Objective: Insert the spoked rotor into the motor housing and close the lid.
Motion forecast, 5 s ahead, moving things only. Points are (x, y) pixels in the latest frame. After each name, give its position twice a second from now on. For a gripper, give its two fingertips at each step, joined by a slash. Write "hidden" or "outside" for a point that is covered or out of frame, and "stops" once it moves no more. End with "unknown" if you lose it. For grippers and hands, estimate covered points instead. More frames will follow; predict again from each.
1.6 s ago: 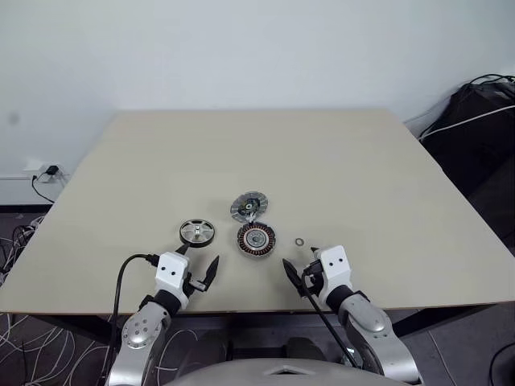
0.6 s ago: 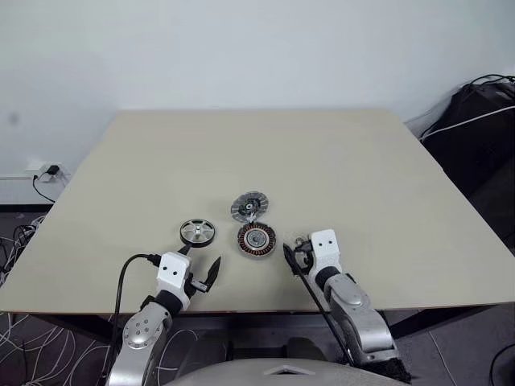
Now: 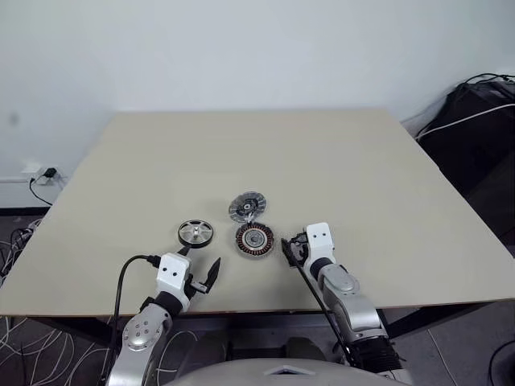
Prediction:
small metal washer: (298, 242) (297, 242) (296, 243) (295, 243) (295, 243) (295, 243) hidden hidden hidden hidden (252, 239)
right gripper: (282, 238)/(304, 232) (285, 239)/(301, 234) (289, 239)/(298, 236) (290, 237)/(299, 234) (285, 237)/(303, 231) (280, 236)/(295, 230) (268, 232)/(277, 223) (251, 233)/(261, 228) (246, 237)/(258, 230) (243, 237)/(255, 229) (250, 229)/(254, 226)

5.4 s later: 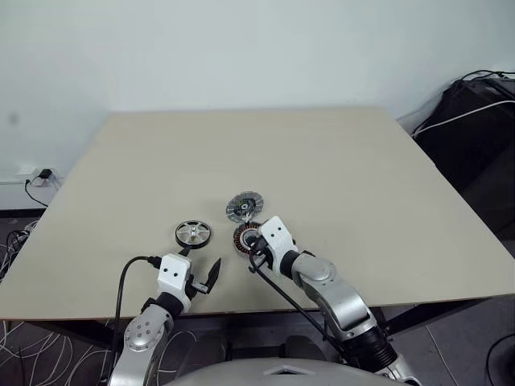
spoked rotor: (193, 235) (193, 235) (193, 235) (193, 235) (193, 235) (194, 234) (195, 233) (192, 224) (233, 219) (251, 231) (251, 236)
left gripper: (191, 246)/(221, 257) (191, 246)/(221, 257) (191, 246)/(221, 257) (179, 242)/(210, 249) (167, 238)/(198, 240) (180, 239)/(200, 231) (186, 240)/(193, 234) (181, 233)/(184, 229) (218, 229)/(221, 224) (237, 239)/(240, 234) (238, 243)/(240, 237)
right gripper: (253, 240)/(257, 237) (253, 241)/(257, 238) (253, 242)/(257, 239) (257, 237)/(261, 233) (261, 231)/(265, 228) (265, 233)/(269, 230) (268, 233)/(272, 230) (269, 234)/(273, 231) (278, 237)/(282, 235) (284, 240)/(288, 238) (286, 240)/(290, 239)

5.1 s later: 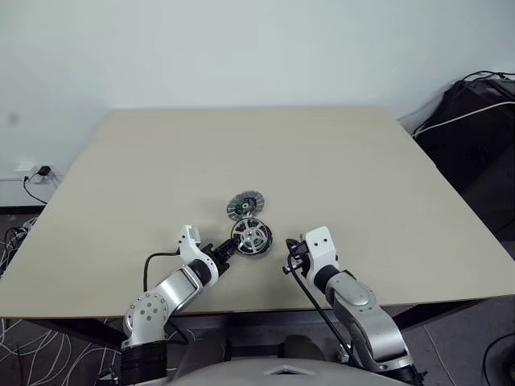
spoked rotor: (250, 236) (252, 232) (251, 236) (253, 239) (253, 239) (252, 239) (253, 239) (254, 239) (258, 240) (263, 243) (269, 245)
motor housing with copper coils: (253, 240) (252, 240) (251, 239) (253, 241) (253, 241) (252, 241) (253, 241) (254, 241) (258, 243) (263, 245) (268, 248)
round gray motor lid: (245, 206) (245, 206) (242, 206) (249, 207) (248, 207) (247, 207) (248, 207) (249, 207) (258, 209) (273, 212) (288, 215)
left gripper: (237, 243)/(240, 237) (240, 238)/(244, 231) (239, 236)/(247, 222) (221, 239)/(228, 232) (211, 245)/(217, 248) (219, 259)/(225, 256) (224, 260)/(229, 255) (227, 260)/(232, 255) stops
right gripper: (286, 240)/(290, 239) (286, 240)/(290, 239) (286, 240)/(291, 238) (274, 236)/(278, 234) (260, 234)/(264, 230) (253, 236)/(257, 232) (257, 249)/(263, 235) (259, 266)/(265, 234) (259, 265)/(269, 235) (259, 261)/(275, 234) (260, 257)/(281, 234)

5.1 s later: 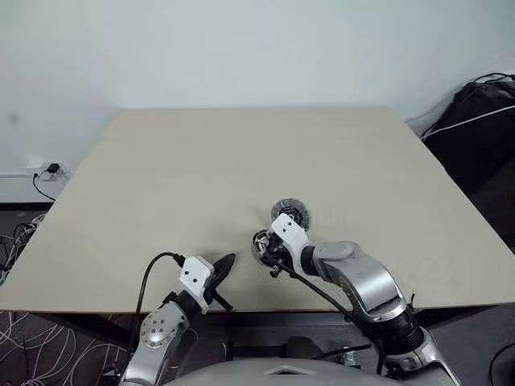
round gray motor lid: (291, 216) (289, 221) (285, 223) (286, 223) (291, 225) (302, 231) (309, 233) (309, 243) (298, 235) (292, 233) (290, 233)
right gripper: (260, 257)/(282, 234) (246, 255)/(270, 232) (241, 262)/(260, 231) (264, 275)/(275, 241) (277, 269)/(283, 243) (279, 265)/(284, 243) (269, 260)/(278, 238) (264, 260)/(277, 239) (234, 245)/(255, 220) (263, 218)/(280, 194) (298, 220)/(306, 209)

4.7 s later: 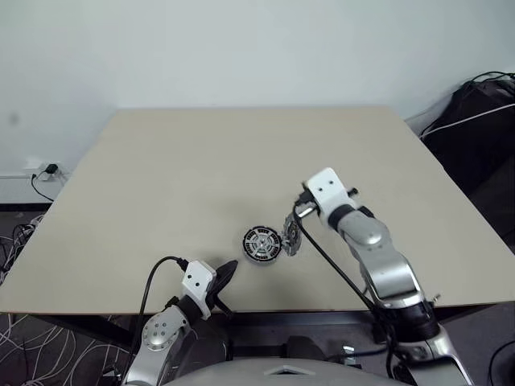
round gray motor lid: (291, 234) (290, 233) (281, 233) (270, 233) (260, 235) (259, 236) (259, 238) (258, 237) (259, 241) stops
right gripper: (295, 204)/(306, 184) (300, 230)/(306, 225) (282, 234)/(287, 231) (260, 237)/(267, 233) (240, 240)/(249, 237) (241, 240)/(257, 231) (243, 240)/(264, 224) (241, 243)/(264, 224) (244, 243)/(266, 226) stops

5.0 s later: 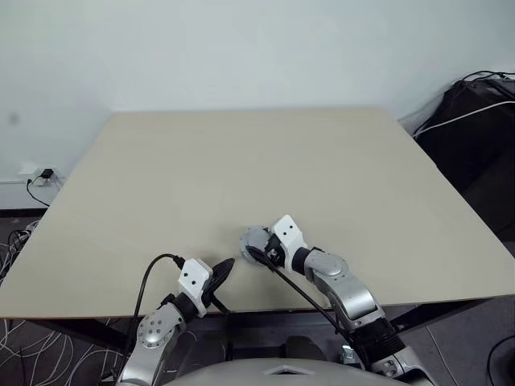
left gripper: (229, 263)/(234, 258) (229, 263)/(235, 258) (229, 263)/(235, 258) (229, 263)/(235, 257) (226, 259)/(232, 254) (221, 240)/(226, 235) (221, 230)/(225, 224) (235, 235)/(239, 229) (241, 239)/(246, 232) (245, 242)/(251, 234) (248, 243)/(253, 235)
right gripper: (245, 246)/(265, 229) (245, 245)/(264, 229) (245, 245)/(265, 230) (245, 245)/(266, 230) (247, 246)/(267, 231) (246, 246)/(266, 231) (245, 246)/(265, 232) (245, 246)/(265, 232) (246, 248)/(268, 233) (248, 252)/(273, 237) (268, 244)/(295, 233)

